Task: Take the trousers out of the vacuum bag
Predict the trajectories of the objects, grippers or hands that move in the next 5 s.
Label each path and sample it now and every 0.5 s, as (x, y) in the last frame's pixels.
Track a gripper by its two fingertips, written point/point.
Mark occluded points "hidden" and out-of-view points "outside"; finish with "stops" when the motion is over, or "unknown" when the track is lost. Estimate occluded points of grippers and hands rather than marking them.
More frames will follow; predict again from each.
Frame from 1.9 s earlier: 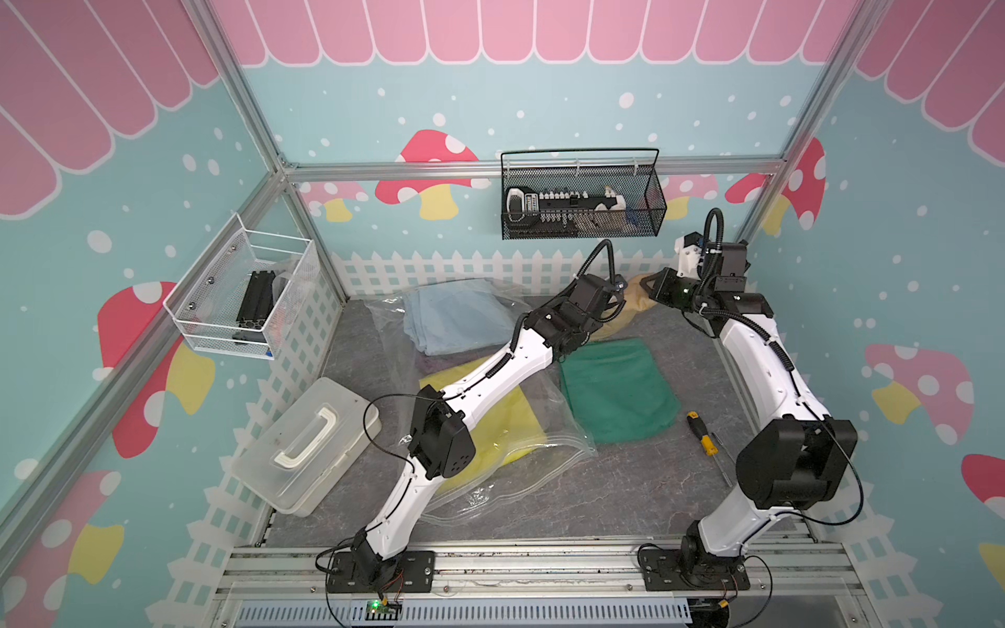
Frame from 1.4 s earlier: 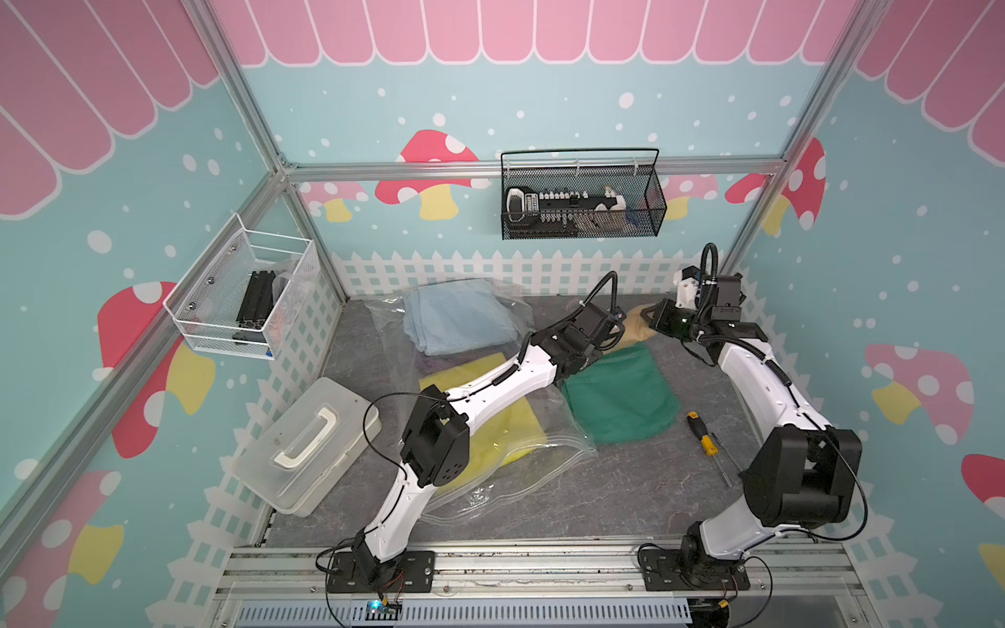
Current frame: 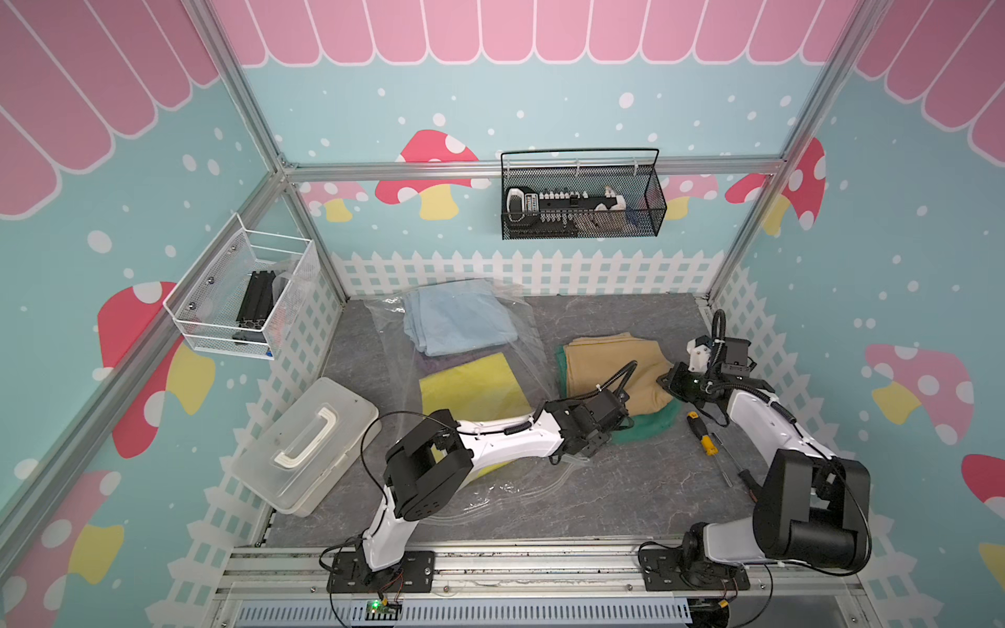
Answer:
robot's left gripper: (578, 409)/(598, 434) (570, 406)/(605, 437) (554, 409)/(591, 439) (511, 419)/(550, 447) (475, 429)/(516, 452) (462, 454)/(503, 474) (480, 464)/(484, 465) (480, 463)/(481, 463) (492, 462)/(493, 462) (504, 453)/(505, 454) (509, 448)/(510, 448)
robot's right gripper: (659, 380)/(662, 381) (670, 393)/(694, 408) (651, 373)/(682, 382) (629, 412)/(660, 415) (612, 387)/(640, 391) (587, 402)/(608, 402) (563, 413)/(586, 413) (527, 363)/(551, 364) (506, 341)/(522, 341) (490, 328)/(506, 329) (480, 330)/(493, 330)

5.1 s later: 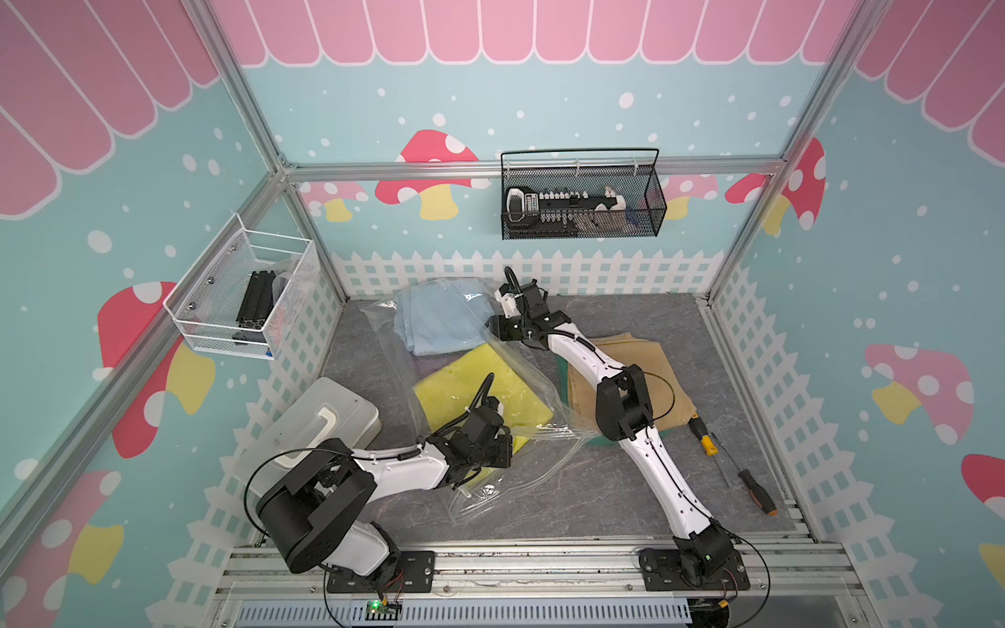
robot's left gripper: (509, 448)/(510, 448) (504, 446)/(505, 446) (500, 444)/(501, 444) (494, 437)/(495, 438) (495, 433)/(496, 433) (504, 417)/(505, 417) (511, 417)/(512, 418) (520, 420)/(521, 420) (518, 417)/(519, 417) stops
robot's right gripper: (480, 330)/(494, 330) (493, 321)/(511, 317) (527, 339)/(548, 333) (560, 406)/(579, 404) (536, 462)/(551, 454) (517, 468)/(533, 464) (528, 436)/(543, 439) (534, 429)/(549, 436) (516, 435)/(530, 438) (513, 447)/(528, 447) (524, 431)/(540, 436)

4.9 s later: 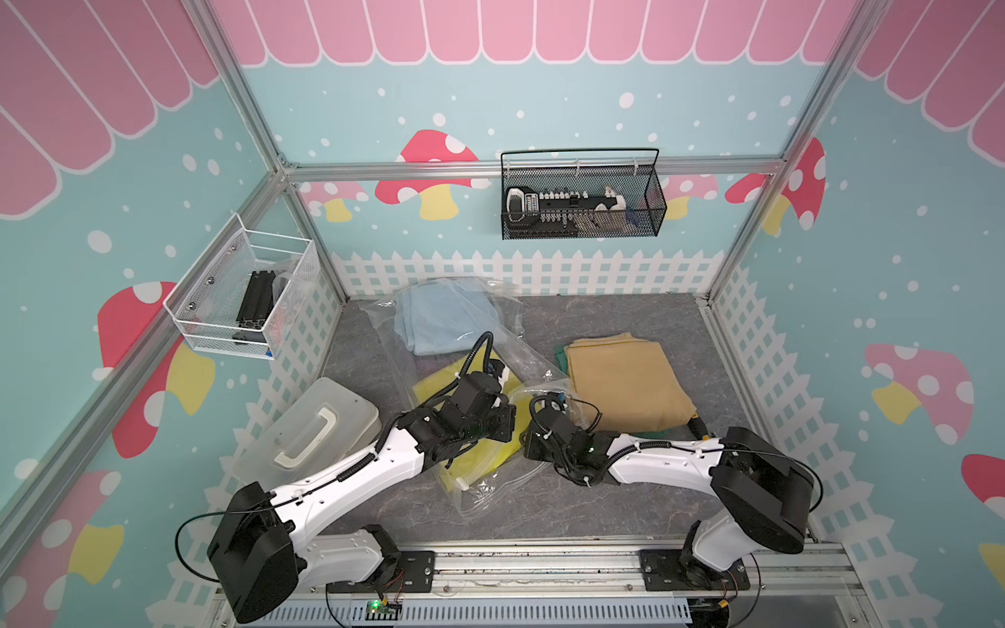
yellow folded trousers: (479, 410) (479, 410) (480, 410) (485, 416) (492, 422) (509, 429) (520, 429) (524, 420) (529, 416) (528, 416) (523, 424)
robot's left gripper: (512, 414)/(514, 414) (515, 414)/(517, 415) (517, 414)/(518, 415) (516, 415)/(517, 415) (521, 406)/(522, 407) (520, 407)/(521, 407) (517, 428)/(543, 440) (523, 466)/(558, 492) (510, 470)/(545, 490) (518, 482)/(527, 487) (501, 487)/(504, 488)
robot's right gripper: (521, 436)/(537, 439) (528, 425)/(545, 432) (523, 414)/(540, 423) (534, 411)/(538, 413) (540, 414)/(543, 415) (555, 417)/(559, 417) (562, 411)/(565, 412) (566, 401)/(570, 401) (571, 399)/(575, 399) (571, 402)/(574, 402) (563, 417)/(584, 423)

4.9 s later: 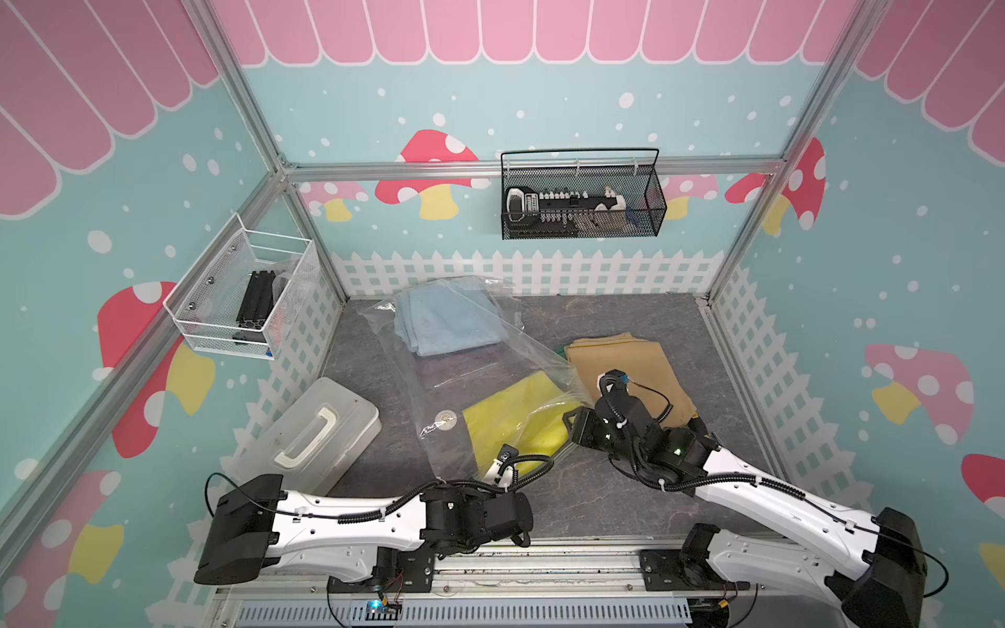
yellow folded trousers: (523, 424) (523, 424) (523, 425) (523, 425) (525, 427) (531, 430) (541, 428) (552, 422) (563, 416) (583, 403) (595, 394)
robot's left gripper: (502, 486)/(504, 488) (502, 489)/(505, 491) (505, 490)/(508, 491) (511, 495)/(514, 496) (514, 493)/(517, 495) (532, 482)/(534, 484) (544, 473)/(546, 475) (555, 458)/(557, 461) (568, 449)/(571, 452) (584, 439)/(587, 442) (589, 430)/(591, 433)
robot's right gripper: (565, 417)/(583, 421) (560, 424)/(586, 436) (569, 426)/(582, 433) (569, 423)/(573, 424) (568, 421)/(572, 422) (567, 424)/(571, 423) (569, 431)/(572, 429) (576, 429)/(579, 426) (588, 420)/(591, 417) (606, 409)/(610, 405) (616, 400)/(619, 396)

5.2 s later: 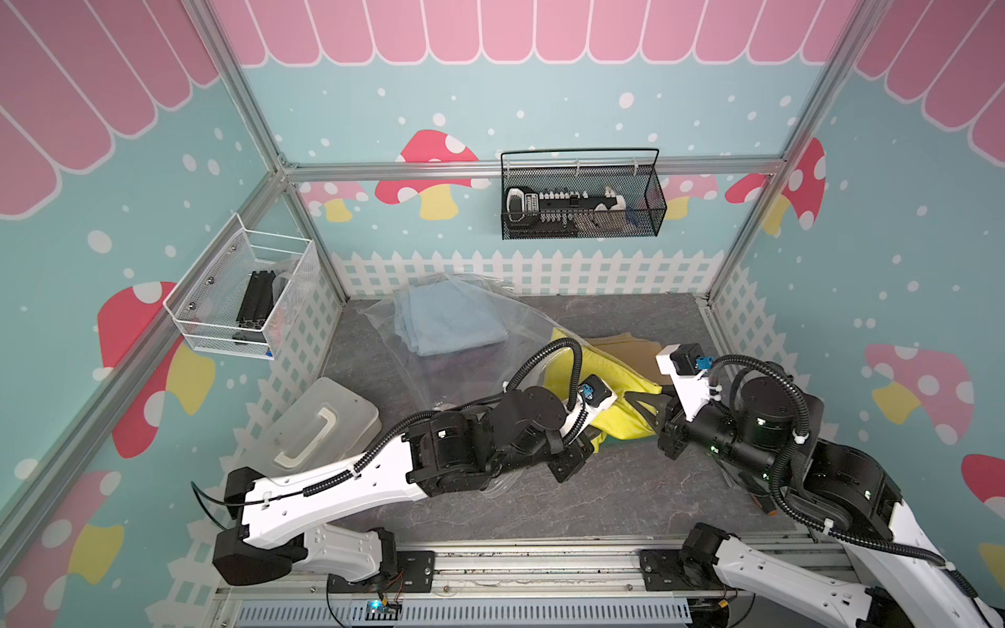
yellow folded trousers: (601, 389) (631, 388) (660, 386) (694, 380) (714, 368) (672, 346) (650, 328) (644, 315) (640, 306) (637, 325) (634, 343)
clear plastic vacuum bag: (479, 369) (481, 370) (483, 370) (481, 378) (476, 392) stops
robot's left gripper: (597, 427)/(599, 430) (627, 428)/(629, 431) (654, 433)/(656, 436) (677, 419)/(679, 423) (686, 405)/(688, 408) (641, 365)/(643, 368) (605, 318)/(607, 320) (597, 304)/(599, 306) (597, 287)/(599, 289) (592, 315)/(595, 317) (593, 354)/(595, 355)
robot's right gripper: (627, 393)/(631, 390) (662, 390)/(666, 387) (702, 382)/(708, 380) (745, 374)/(751, 374) (754, 374)/(761, 375) (686, 347)/(692, 347) (681, 322)/(686, 324) (678, 307)/(681, 309) (675, 293)/(679, 295) (667, 316)/(670, 318) (672, 343)/(675, 345)

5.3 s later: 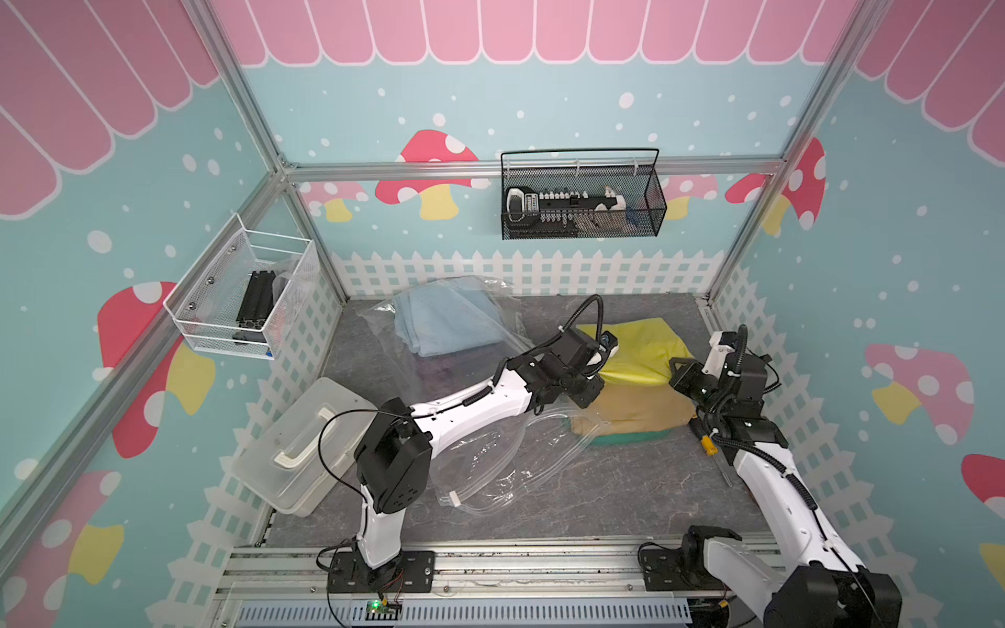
yellow folded trousers: (633, 353) (630, 371) (628, 382) (626, 383) (625, 385) (625, 385) (628, 386) (626, 382) stops
robot's left gripper: (593, 378)/(597, 381) (581, 407)/(594, 421) (556, 422)/(583, 450) (538, 425)/(571, 452) (514, 428)/(549, 452) (507, 429)/(542, 452) (485, 429)/(524, 450) (471, 432)/(512, 450) (459, 443)/(500, 462) (473, 461)/(511, 482) (477, 466)/(498, 474)
robot's right gripper: (673, 360)/(676, 362) (671, 394)/(675, 397) (680, 406)/(702, 424) (665, 385)/(689, 398) (613, 411)/(630, 414) (614, 395)/(635, 397) (610, 348)/(639, 350) (600, 346)/(628, 344) (599, 326)/(631, 324) (593, 385)/(619, 380) (590, 444)/(601, 432)

